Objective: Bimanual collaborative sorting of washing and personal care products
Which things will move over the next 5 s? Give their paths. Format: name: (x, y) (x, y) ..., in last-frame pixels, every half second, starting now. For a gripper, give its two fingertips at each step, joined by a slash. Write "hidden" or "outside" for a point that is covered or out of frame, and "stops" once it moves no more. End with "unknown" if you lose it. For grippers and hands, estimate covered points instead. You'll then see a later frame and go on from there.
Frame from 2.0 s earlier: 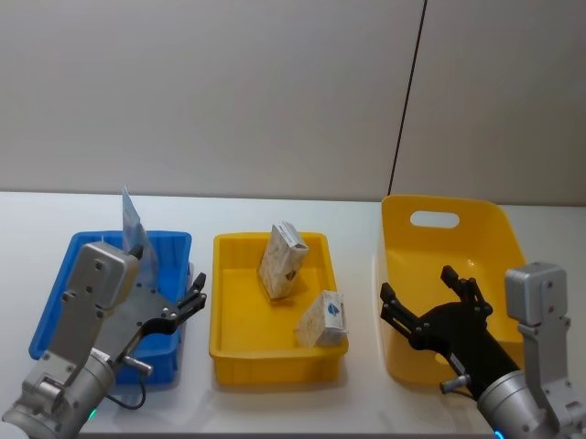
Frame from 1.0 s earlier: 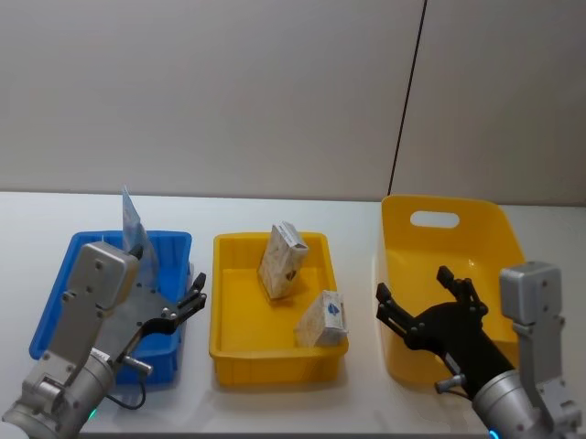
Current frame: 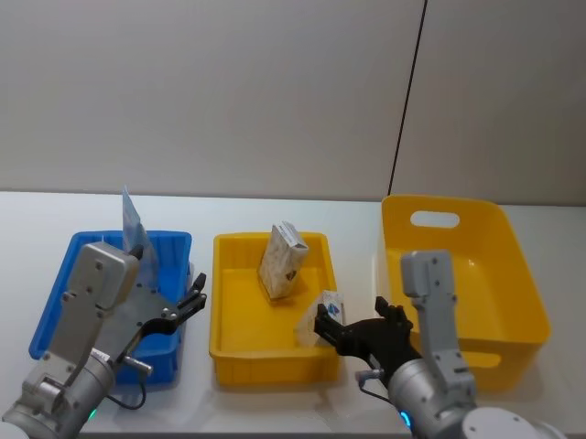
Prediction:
small beige and white carton: (321, 321) (321, 321) (320, 320) (318, 319) (315, 317) (312, 310) (307, 284) (327, 254) (393, 253) (459, 252) (462, 293)
robot's right gripper: (322, 308)/(378, 299) (300, 314)/(355, 307) (293, 317)/(347, 310) (292, 315)/(341, 310) (300, 311)/(324, 308) (303, 304)/(322, 302) (299, 275)/(317, 272) (315, 229)/(333, 226) (377, 206)/(395, 205) (453, 224)/(469, 223) (476, 245)/(505, 245)

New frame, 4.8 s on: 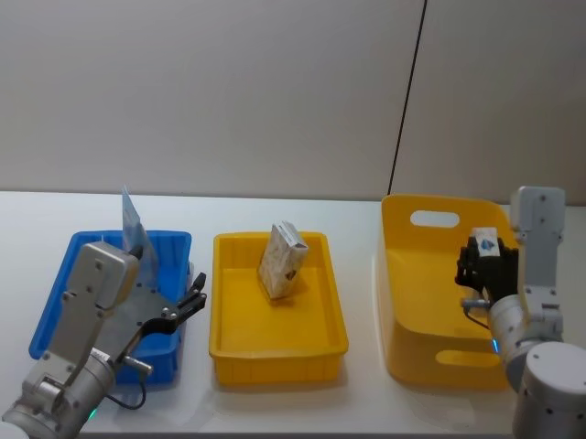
small beige and white carton: (483, 262) (430, 339) stops
light blue refill pouch: (112, 298) (112, 298) (112, 298) (112, 298) (112, 298) (112, 298) (112, 298) (112, 298) (110, 297) (110, 289) (118, 262)
robot's left gripper: (140, 247)/(199, 277) (140, 247)/(199, 277) (140, 247)/(199, 277) (135, 247)/(195, 276) (98, 253)/(162, 276) (72, 264)/(136, 282) (75, 273)/(136, 288) (79, 284)/(136, 296) (92, 292)/(126, 299) (100, 291)/(120, 296) (108, 257)/(125, 261)
robot's right gripper: (476, 240)/(492, 240) (471, 247)/(519, 247) (449, 238)/(510, 236) (414, 225)/(474, 218) (398, 221)/(458, 211) (394, 219)/(454, 209) stops

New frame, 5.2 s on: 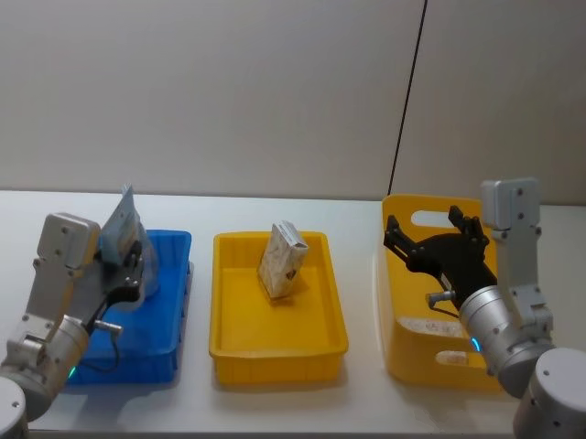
light blue refill pouch: (123, 247) (154, 225) (206, 212) (241, 206) (253, 204) (256, 203) (258, 203) stops
robot's left gripper: (114, 241)/(131, 247) (152, 212)/(169, 219) (211, 199)/(227, 208) (245, 193)/(261, 203) (255, 192)/(271, 202) stops
robot's right gripper: (392, 219)/(452, 208) (392, 219)/(452, 208) (392, 219)/(452, 208) (385, 222)/(444, 209) (354, 233)/(409, 212) (311, 251)/(360, 219) (277, 269)/(319, 229) (266, 264)/(307, 222) (254, 265)/(292, 220) (248, 256)/(280, 218) (246, 243)/(269, 216)

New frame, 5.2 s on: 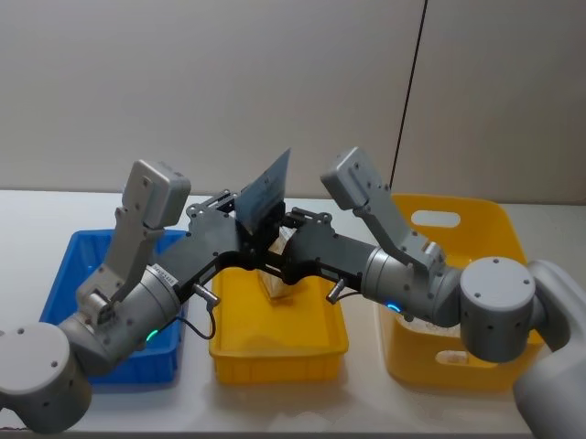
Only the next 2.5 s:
light blue refill pouch: (263, 205) (278, 200) (300, 191) (339, 185) (387, 187) (417, 187)
robot's left gripper: (256, 189)/(279, 204) (244, 180)/(292, 213) stops
robot's right gripper: (244, 240)/(267, 215) (256, 227)/(271, 212) (285, 207)/(294, 201) (327, 194)/(334, 191) (375, 194)/(382, 192) (429, 211)/(437, 211)

